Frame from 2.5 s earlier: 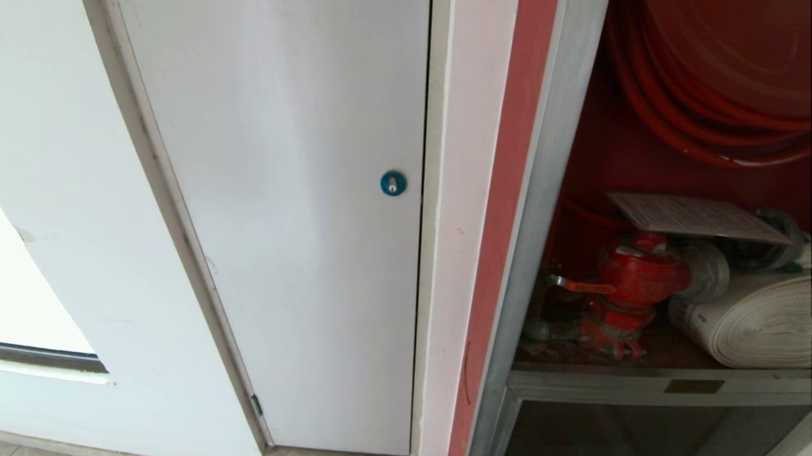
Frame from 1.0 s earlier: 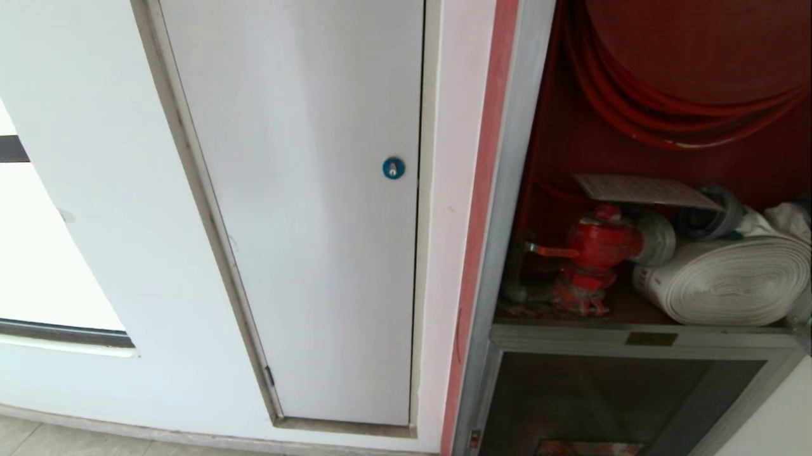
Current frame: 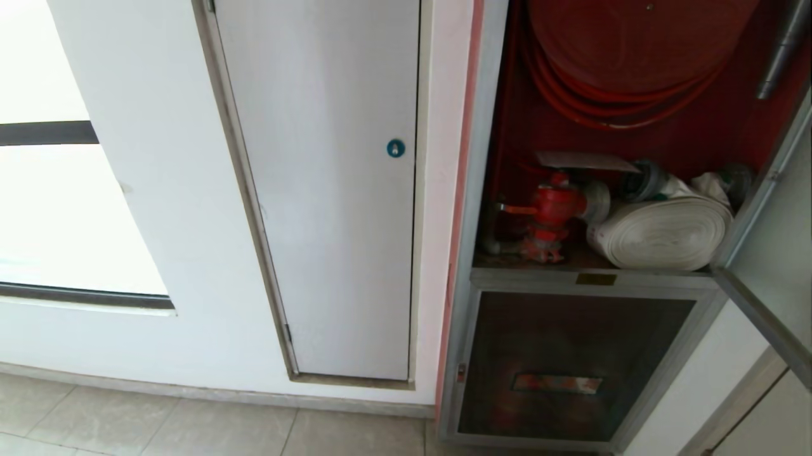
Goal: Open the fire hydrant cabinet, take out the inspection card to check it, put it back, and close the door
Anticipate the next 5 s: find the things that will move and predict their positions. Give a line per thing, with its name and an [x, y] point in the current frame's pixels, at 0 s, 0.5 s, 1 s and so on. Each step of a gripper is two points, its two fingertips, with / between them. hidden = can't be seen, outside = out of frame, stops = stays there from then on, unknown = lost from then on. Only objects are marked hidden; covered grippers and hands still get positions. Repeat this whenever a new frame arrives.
metal-framed glass cabinet door: [779, 253] [774, 243] [769, 233] [765, 225] [765, 225] [765, 225] [765, 225] [765, 225] [765, 225] [765, 227] [764, 233]

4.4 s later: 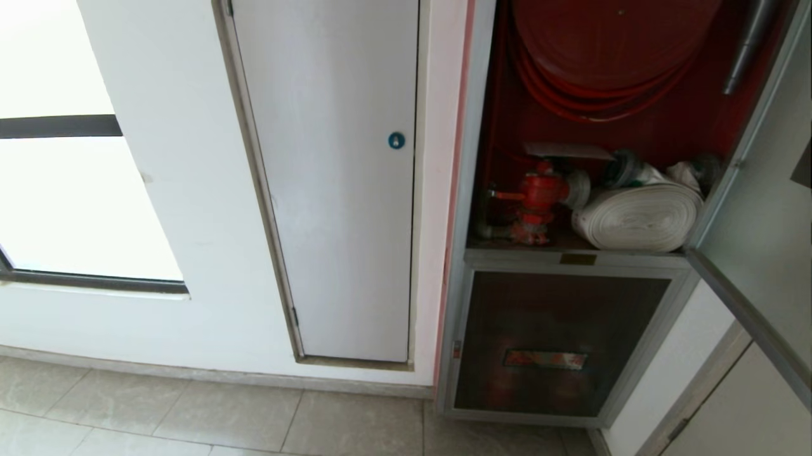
metal-framed glass cabinet door: [765, 225] [765, 231] [760, 241] [745, 204] [724, 184] [691, 165] [661, 142] [636, 133] [629, 129] stops
black gripper with white tips: outside outside outside outside outside [691, 166]/[688, 174] [620, 150]/[619, 156] [579, 139]/[576, 144] [565, 154]/[563, 159] [578, 150]/[577, 155] [647, 136]/[644, 143]

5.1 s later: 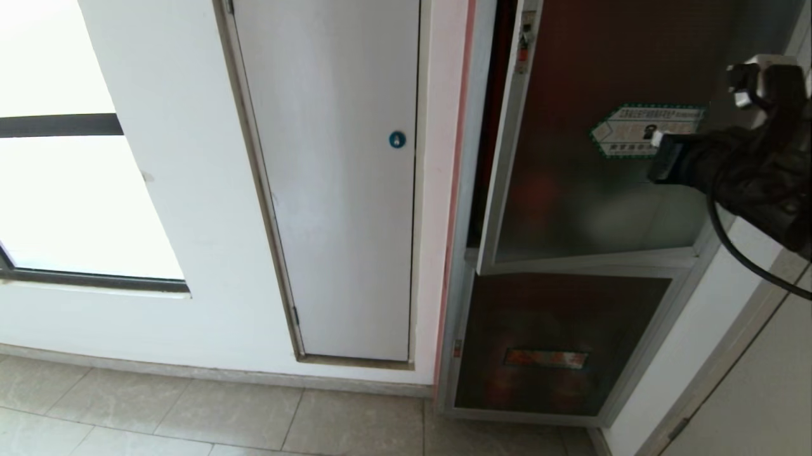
metal-framed glass cabinet door: [631, 129] [631, 129] [631, 129] [631, 129] [631, 129] [631, 129] [631, 129] [631, 129] [631, 129] [645, 142] [663, 157]

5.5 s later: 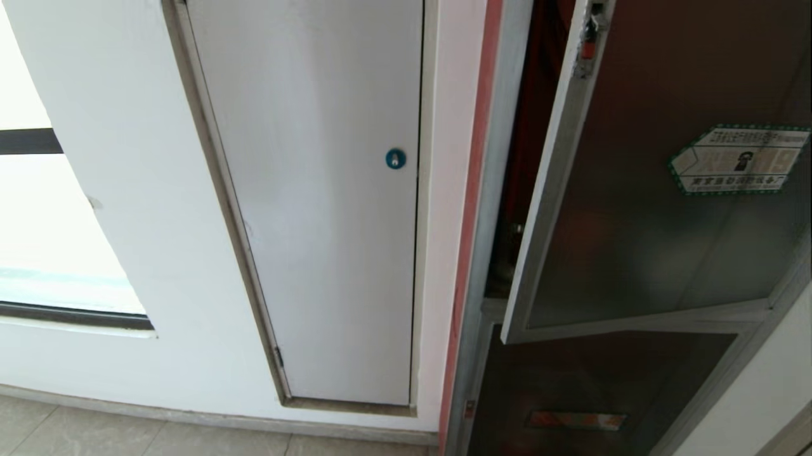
metal-framed glass cabinet door: [679, 171] [699, 205] [720, 254] [728, 279] stops

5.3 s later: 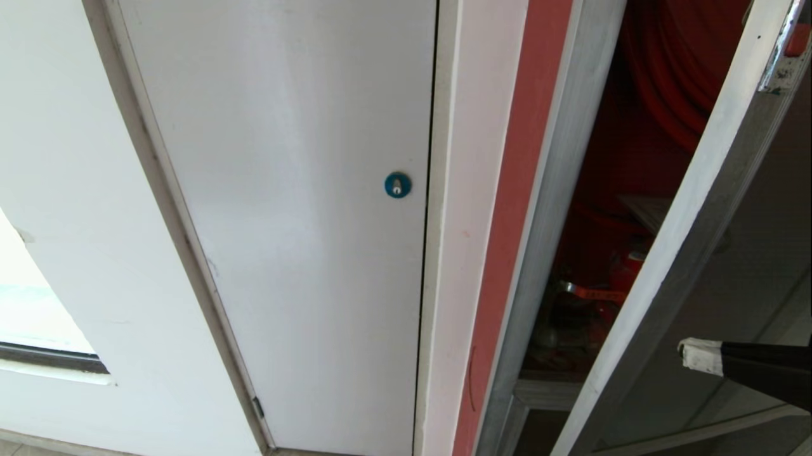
metal-framed glass cabinet door: [728, 279] [715, 248] [700, 225] [692, 214] [689, 210] stops
black gripper with white tips: [683, 345]/[685, 360] [629, 286]/[628, 297] [605, 257]/[604, 267] [592, 238]/[590, 248] [588, 230]/[586, 239] [584, 222]/[582, 231] [605, 199]/[602, 209] [633, 173]/[629, 184] [653, 91]/[649, 98] [672, 6]/[669, 7] [654, 0]/[651, 3]

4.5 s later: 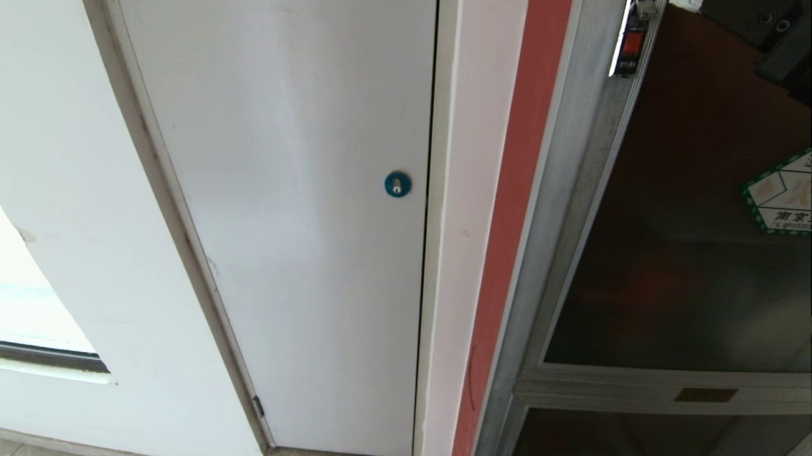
black gripper with white tips: [674, 0]/[670, 1] [653, 0]/[650, 3] [639, 0]/[637, 3] [636, 2]/[633, 7] [635, 11]/[630, 22] [636, 21]/[630, 33] [632, 30]/[627, 42] [636, 29]/[631, 42] [667, 16]/[661, 29] [710, 7]/[702, 22] [744, 46]/[734, 63]

